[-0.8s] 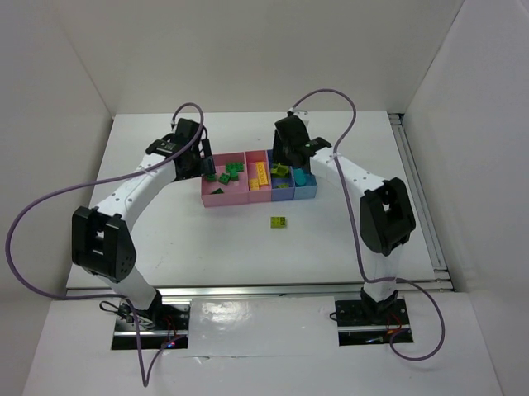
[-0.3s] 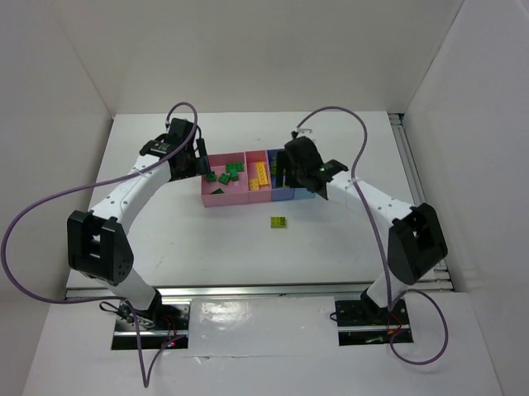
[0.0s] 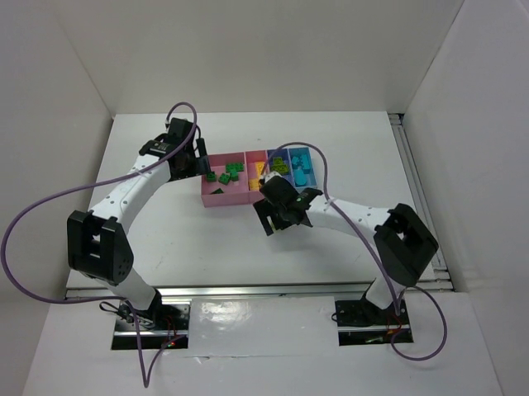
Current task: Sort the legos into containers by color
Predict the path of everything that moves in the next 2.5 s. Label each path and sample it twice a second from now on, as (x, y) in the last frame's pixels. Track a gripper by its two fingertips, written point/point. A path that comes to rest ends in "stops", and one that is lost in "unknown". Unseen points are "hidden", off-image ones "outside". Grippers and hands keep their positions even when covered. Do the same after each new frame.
lime green lego brick: (279, 222) hidden hidden hidden (281, 177) (279, 178)
robot's right gripper: (269, 227)/(290, 217) (273, 224)/(288, 217) (274, 221)/(282, 217) (271, 171)/(280, 168) (272, 166)/(295, 162) (327, 158)/(354, 168)

